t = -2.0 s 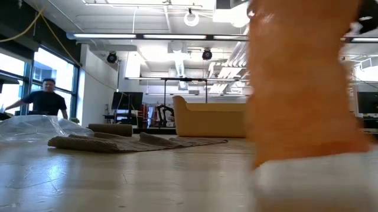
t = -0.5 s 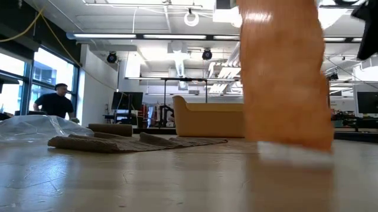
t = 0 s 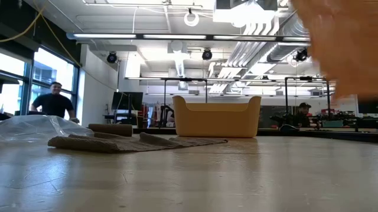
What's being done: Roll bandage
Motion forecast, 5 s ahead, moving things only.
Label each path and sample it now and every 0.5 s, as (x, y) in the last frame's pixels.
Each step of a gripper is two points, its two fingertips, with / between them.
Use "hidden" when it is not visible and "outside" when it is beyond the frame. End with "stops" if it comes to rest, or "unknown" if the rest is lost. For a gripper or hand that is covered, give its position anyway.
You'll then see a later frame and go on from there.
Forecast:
orange bandage: (346, 41) (230, 108) (229, 111) (260, 75) (262, 55) (245, 34) (228, 21) (230, 43) (223, 60) (223, 65) (227, 59)
robot's left gripper: outside (218, 68)/(218, 68) (214, 74)/(214, 74) (212, 80)/(212, 80) (211, 84)/(211, 84) (197, 47)/(197, 47) outside outside (205, 11)/(205, 10) outside outside
robot's right gripper: outside outside/(370, 85) (270, 136)/(255, 134) (285, 129)/(284, 129) outside outside (236, 47)/(236, 47) (249, 84)/(244, 85) (295, 59)/(285, 64) (282, 24)/(275, 32) outside

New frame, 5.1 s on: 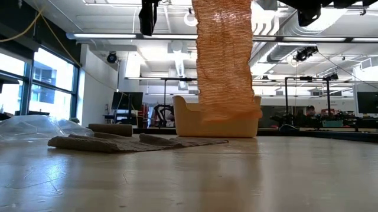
orange bandage: (226, 59) (228, 59) (229, 59) (230, 58) (232, 57) (231, 56) (234, 55) (231, 55) (228, 55) (234, 52) (238, 25)

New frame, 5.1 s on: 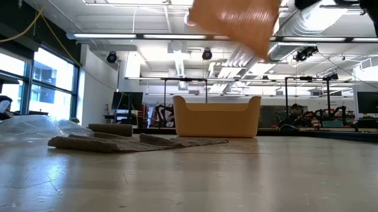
orange bandage: (239, 20) (324, 13) (237, 42) (229, 60) (227, 59) (223, 56) (216, 50) (209, 45) (223, 46) (236, 25) (240, 27)
robot's left gripper: outside outside outside outside outside (197, 18)/(202, 4) (214, 37)/(221, 32) (202, 36)/(203, 36) (215, 61)/(217, 57) (228, 26)/(228, 26) outside
robot's right gripper: outside outside outside outside outside outside outside outside outside outside (256, 33)/(256, 33)

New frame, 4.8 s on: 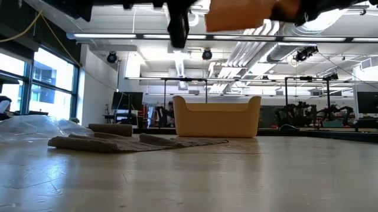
orange bandage: (245, 13) (232, 47) (251, 35) (196, 71) (141, 106) (108, 128) stops
robot's left gripper: outside outside outside (230, 57)/(233, 51) (234, 61)/(241, 46) (246, 26)/(250, 2) (137, 79)/(142, 76) (89, 119)/(92, 118) (94, 127)/(94, 128) (88, 130)/(84, 133) (90, 132)/(88, 133)
robot's right gripper: (258, 17)/(258, 17) (262, 63)/(262, 63) (296, 39)/(296, 39) (308, 6)/(308, 6) (305, 12)/(305, 13) (290, 55)/(290, 55) (266, 62)/(266, 62) (223, 58)/(221, 66) (216, 65)/(213, 74) stops

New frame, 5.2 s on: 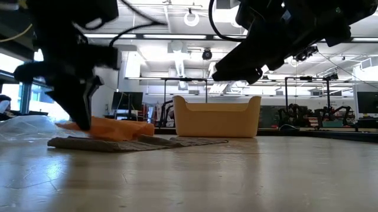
orange bandage: (108, 128) (131, 84) (147, 69) (155, 104) (155, 160) (155, 160) (155, 160) (154, 157) (153, 142) (156, 122) (168, 108)
brown bandage: (129, 140) (129, 140) (133, 141) (140, 141) (139, 140) (140, 140) (140, 140) (140, 136) (145, 125) (150, 137) (150, 137)
robot's left gripper: (89, 127)/(88, 127) (137, 32)/(137, 32) outside outside (127, 48)/(124, 37) (117, 121)/(117, 123) (115, 127)/(116, 129) (120, 125)/(119, 126) (146, 64)/(146, 63) (149, 46)/(148, 43) (171, 17)/(171, 12)
robot's right gripper: (218, 69)/(215, 77) (219, 69)/(215, 78) (221, 68)/(217, 77) (215, 71)/(213, 78) (210, 73)/(209, 80) (211, 73)/(210, 81) (212, 76)/(211, 83) (214, 76)/(212, 83) (230, 41)/(227, 50) (231, 30)/(227, 38) outside/(227, 5)

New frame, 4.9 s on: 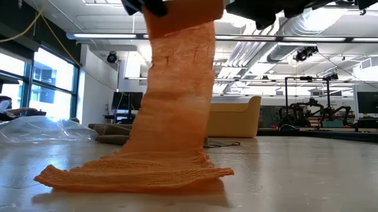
orange bandage: (165, 108) (177, 106) (188, 104) (191, 102) (191, 101) (234, 85) (302, 103) (295, 132) (290, 137) (284, 142) (281, 133)
robot's left gripper: (167, 22)/(166, 17) (179, 13)/(179, 8) (181, 14)/(182, 9) (185, 9)/(186, 3) (187, 8)/(188, 1) (171, 18)/(174, 10) outside outside (193, 56)/(199, 46) (203, 75)/(209, 69) (213, 57)/(219, 49)
robot's right gripper: outside/(228, 9) outside/(229, 5) outside outside outside outside outside (297, 25)/(297, 25) (305, 81)/(297, 86) (325, 142)/(302, 145) (314, 128)/(313, 128)

